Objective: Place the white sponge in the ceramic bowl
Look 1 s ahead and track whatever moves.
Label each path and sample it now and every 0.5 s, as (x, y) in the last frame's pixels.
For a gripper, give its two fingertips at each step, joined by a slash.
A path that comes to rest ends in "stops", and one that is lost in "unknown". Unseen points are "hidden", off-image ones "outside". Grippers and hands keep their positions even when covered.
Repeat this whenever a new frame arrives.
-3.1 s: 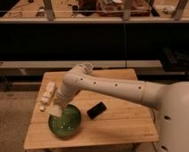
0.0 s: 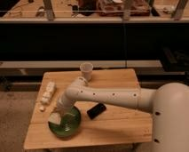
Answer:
robot's right gripper: (59, 113)/(54, 111) (59, 114)/(53, 111) (65, 117)/(47, 108)

